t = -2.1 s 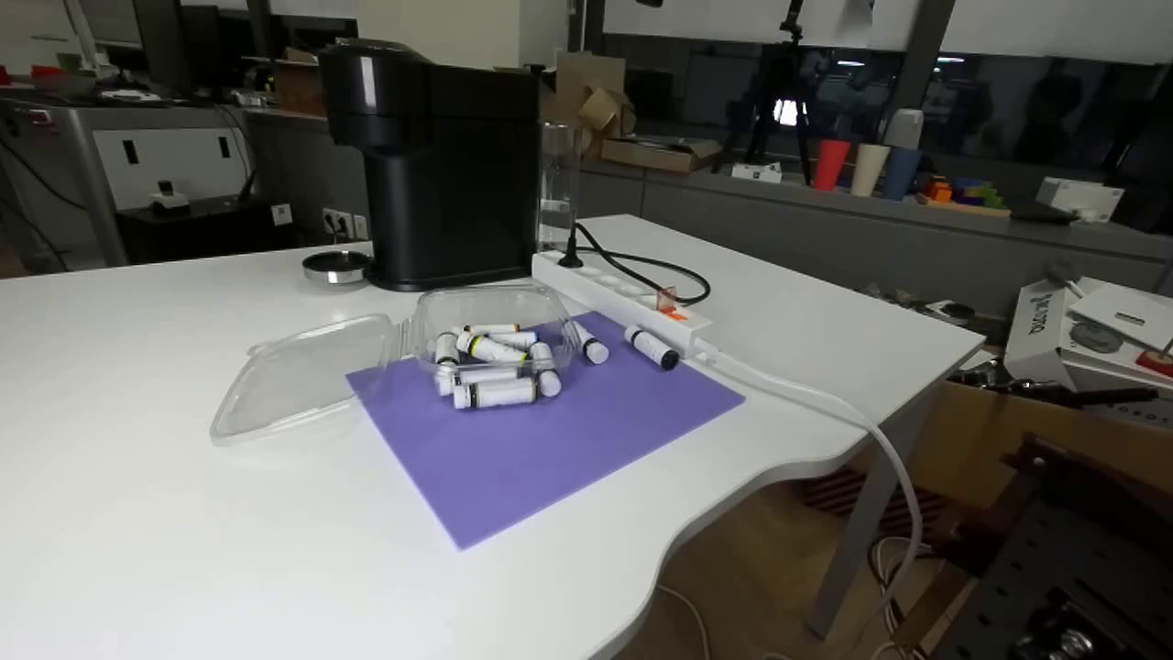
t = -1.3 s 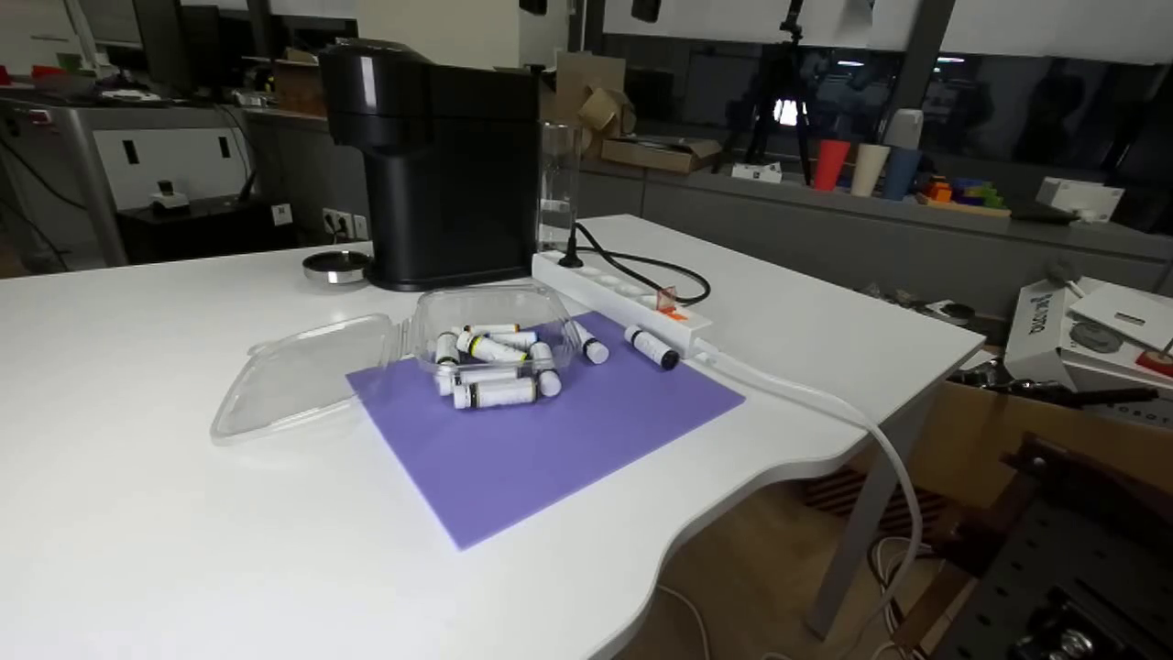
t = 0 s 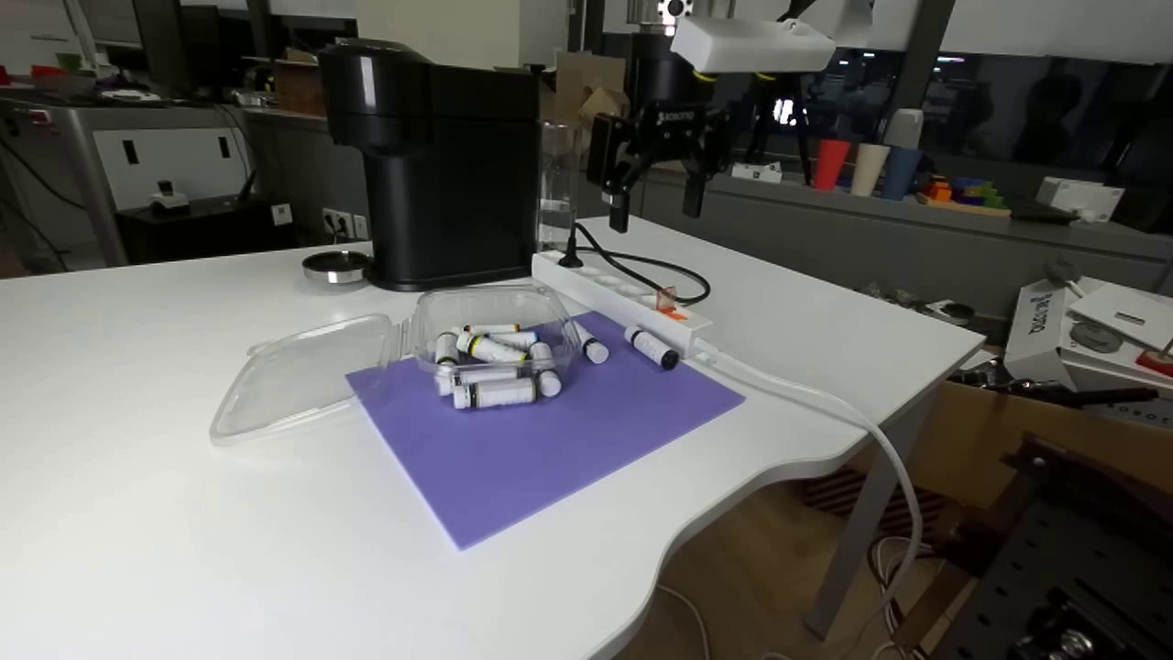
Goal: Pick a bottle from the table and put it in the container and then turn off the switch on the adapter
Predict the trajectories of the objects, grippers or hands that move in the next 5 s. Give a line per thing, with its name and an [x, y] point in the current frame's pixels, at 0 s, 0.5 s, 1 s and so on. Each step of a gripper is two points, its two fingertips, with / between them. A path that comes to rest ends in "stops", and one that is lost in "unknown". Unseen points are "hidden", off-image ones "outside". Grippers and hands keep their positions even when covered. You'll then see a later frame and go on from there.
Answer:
small white bottle with black cap: [651, 346] [651, 346] [651, 346] [651, 346] [646, 343] [636, 334] [614, 296] [562, 269] [520, 292] [514, 320] [528, 331]
gripper: [687, 215]/[622, 229] [717, 279]/[655, 299] [712, 318]/[654, 341] [695, 340]/[639, 366] [673, 355]/[631, 373] [652, 357]/[635, 364] [633, 300]/[615, 306] [572, 269]/[553, 274] [518, 294]/[498, 300] [520, 345]/[500, 352] [531, 337]/[482, 354]

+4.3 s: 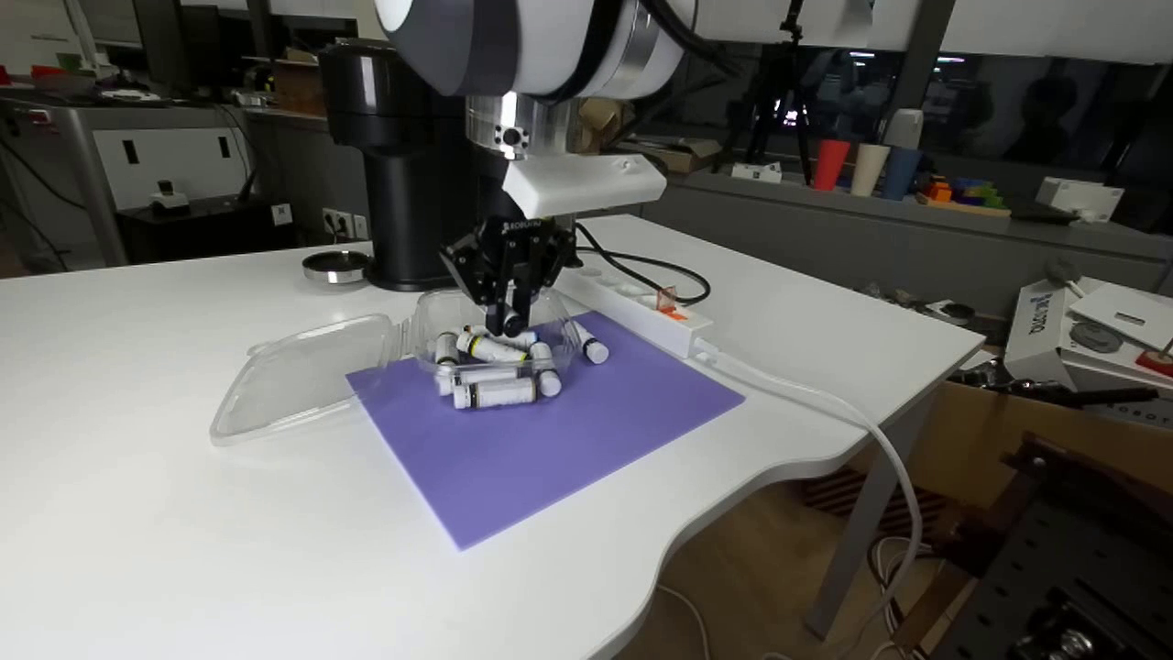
small white bottle with black cap: [508, 315] [521, 326] [534, 335] stops
gripper: [517, 323]/[496, 330] [526, 349]/[495, 361] [532, 298]/[467, 319] [582, 215]/[518, 229] [652, 223]/[624, 228] [673, 256]/[672, 256] [690, 290]/[689, 290] [677, 299]/[676, 299] [679, 308]/[678, 309] [684, 305]/[683, 305] [676, 316]/[676, 316]

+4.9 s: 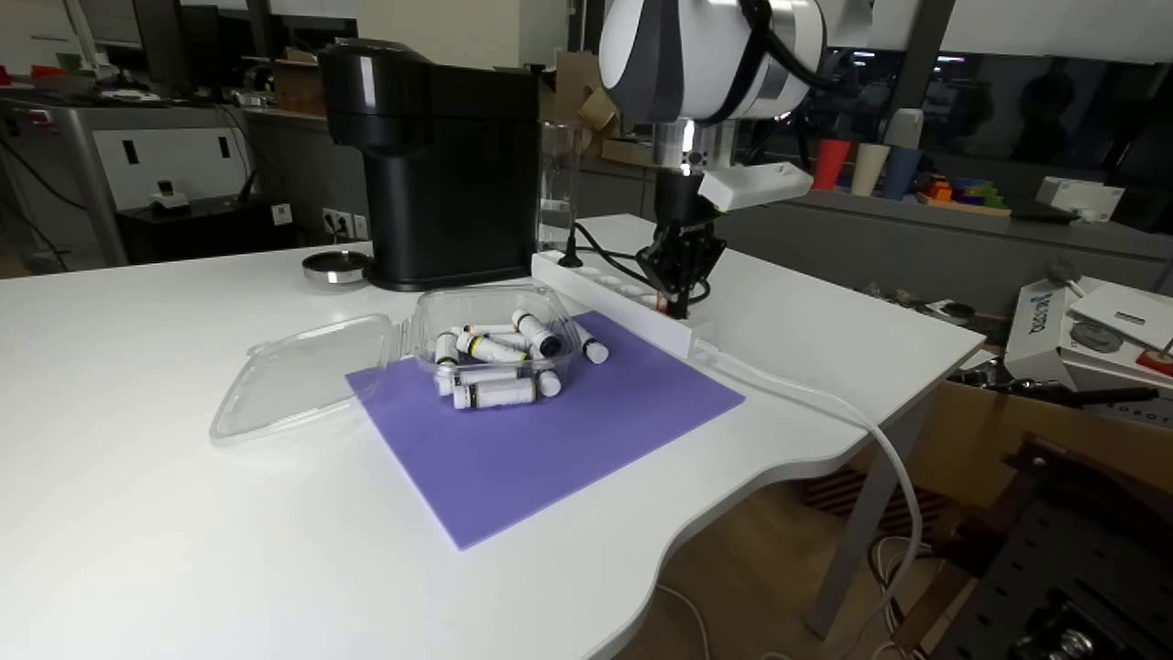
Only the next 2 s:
gripper: [676, 315]/[676, 316] [678, 316]/[677, 316] [672, 302]/[672, 302] [674, 254]/[662, 259] [677, 228]/[635, 243]

